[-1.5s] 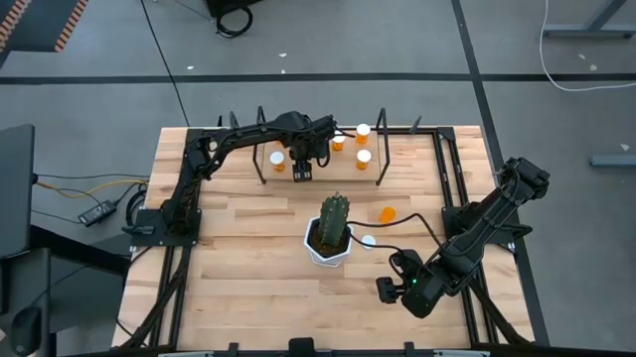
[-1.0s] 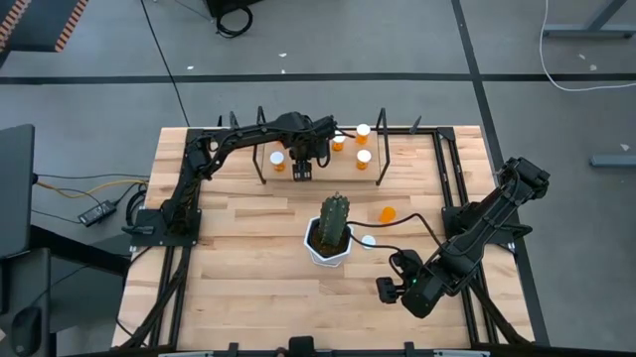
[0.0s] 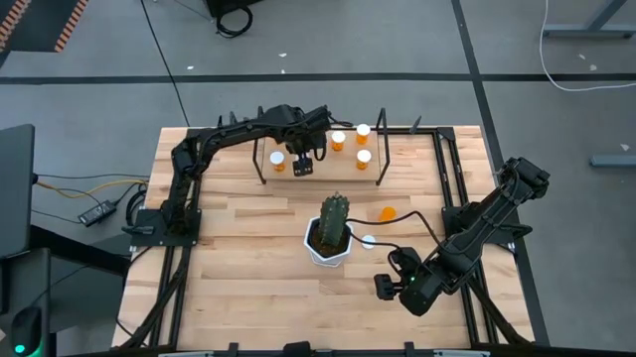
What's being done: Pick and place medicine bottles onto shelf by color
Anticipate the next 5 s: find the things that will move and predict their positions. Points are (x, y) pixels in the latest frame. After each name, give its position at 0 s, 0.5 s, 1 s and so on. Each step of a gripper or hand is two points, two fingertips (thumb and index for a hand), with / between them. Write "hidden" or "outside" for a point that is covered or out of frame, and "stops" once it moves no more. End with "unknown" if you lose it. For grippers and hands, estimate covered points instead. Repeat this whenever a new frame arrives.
human hand: outside outside outside outside (318, 355)/(325, 350) (317, 354)/(326, 347) (316, 353)/(327, 343) (313, 351)/(324, 340) (311, 350)/(322, 337) (301, 349)/(313, 335) (286, 350)/(299, 335)
robot's left gripper: (302, 146)/(306, 165) (327, 148)/(329, 165) (333, 139)/(334, 146) (339, 152)/(339, 152) (338, 149)/(338, 149) (341, 150)/(341, 150) (341, 149)/(341, 149) (340, 145)/(340, 145) (338, 141)/(338, 141) (331, 137)/(331, 137) (310, 142)/(310, 142)
robot's right gripper: (378, 294)/(401, 293) (375, 299)/(398, 299) (373, 302)/(396, 302) (376, 294)/(399, 293) (391, 266)/(415, 261) (394, 260)/(418, 254) (391, 255)/(415, 250) stops

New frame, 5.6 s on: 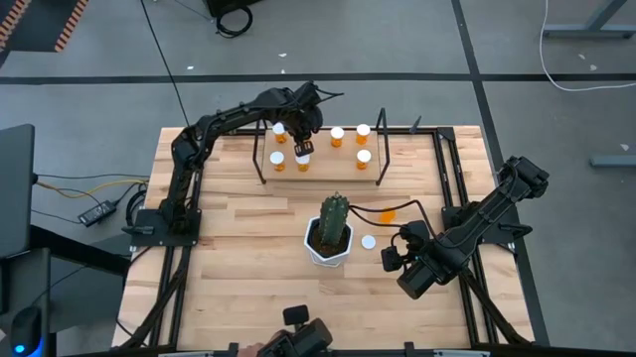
robot's left gripper: (308, 138)/(308, 138) (308, 136)/(308, 136) (304, 143)/(304, 143) (305, 144)/(305, 144) (303, 145)/(303, 145) (305, 142)/(305, 142) (306, 134)/(306, 134) (316, 120)/(316, 121) (297, 118)/(297, 118) (269, 141)/(269, 141) (251, 165)/(251, 165)
robot's right gripper: (390, 254)/(414, 250) (390, 254)/(414, 250) (390, 254)/(414, 250) (389, 253)/(413, 249) (389, 254)/(413, 250) (389, 254)/(413, 250) (389, 254)/(413, 250) (390, 255)/(414, 249) (393, 261)/(417, 252) (387, 262)/(407, 247) (381, 264)/(395, 243)

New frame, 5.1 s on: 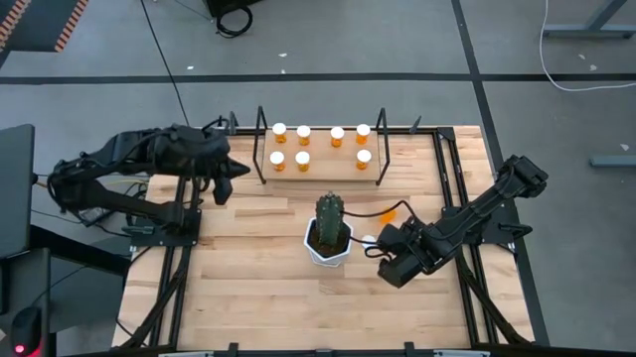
uncapped orange medicine bottle: (387, 215) (387, 215) (387, 215) (387, 215) (387, 215) (388, 215) (389, 215) (395, 199) (402, 179) (403, 170) (403, 169)
robot's right gripper: (381, 260)/(394, 239) (383, 253)/(391, 232) (384, 259)/(385, 235) (384, 259)/(376, 236) (376, 257)/(370, 235) (375, 257)/(369, 237) (368, 254)/(364, 234) (371, 250)/(369, 231) (369, 251)/(367, 233) (370, 252)/(368, 239) (373, 249)/(373, 237)

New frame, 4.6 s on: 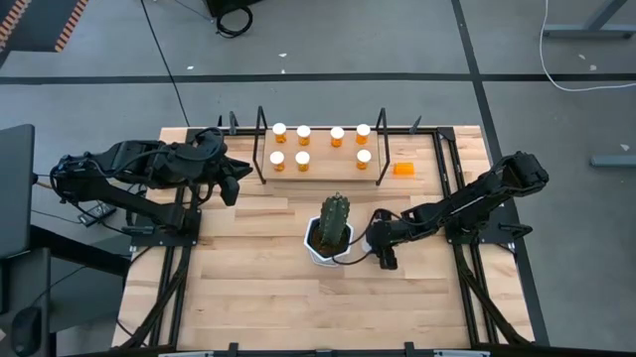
white bottle cap: (370, 245) (381, 247) (392, 249) stops
robot's right gripper: (369, 251)/(368, 239) (376, 247)/(377, 235) (393, 249)/(394, 240) (401, 224)/(408, 218) (407, 196)/(421, 190) (411, 179)/(428, 178) (403, 169)/(417, 174) (405, 167)/(416, 174) (399, 166)/(408, 173) (400, 161)/(405, 164) (401, 168)/(402, 168)

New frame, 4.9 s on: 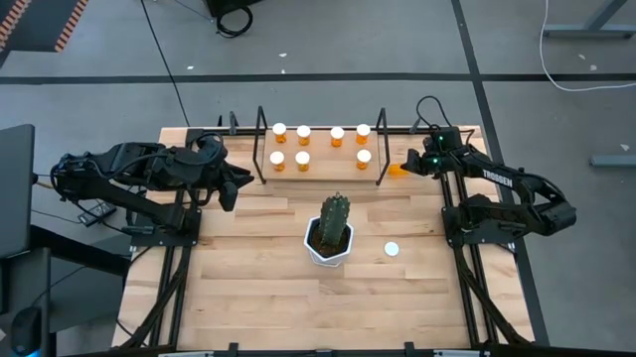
uncapped orange medicine bottle: (399, 170) (400, 184) (401, 198) hidden hidden hidden hidden hidden hidden hidden (391, 213)
robot's right gripper: (402, 168)/(402, 168) (409, 167)/(410, 167) (405, 192)/(406, 192) (398, 217)/(398, 217) (392, 224)/(392, 223) (389, 215)/(389, 215) (387, 217)/(388, 216) (382, 217)/(388, 211) (397, 225)/(405, 219) (397, 249)/(406, 233) (391, 260)/(401, 245)

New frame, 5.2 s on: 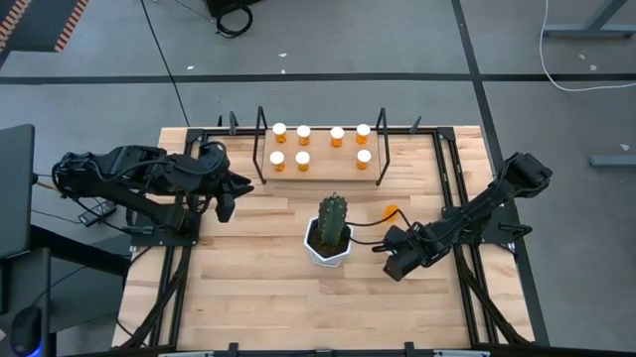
robot's left gripper: (252, 182)/(255, 188) (252, 182)/(255, 188) (252, 182)/(255, 188) (252, 182)/(255, 188) (252, 182)/(255, 188) (251, 183)/(254, 189) (249, 183)/(252, 189) (254, 188)/(257, 194) (256, 197)/(259, 205) stops
robot's right gripper: (390, 260)/(400, 245) (386, 254)/(397, 240) (386, 254)/(397, 240) (388, 250)/(396, 241) (386, 244)/(392, 237) (382, 258)/(389, 245) (398, 277)/(405, 258) (373, 289)/(370, 268) (363, 285)/(361, 266) stops

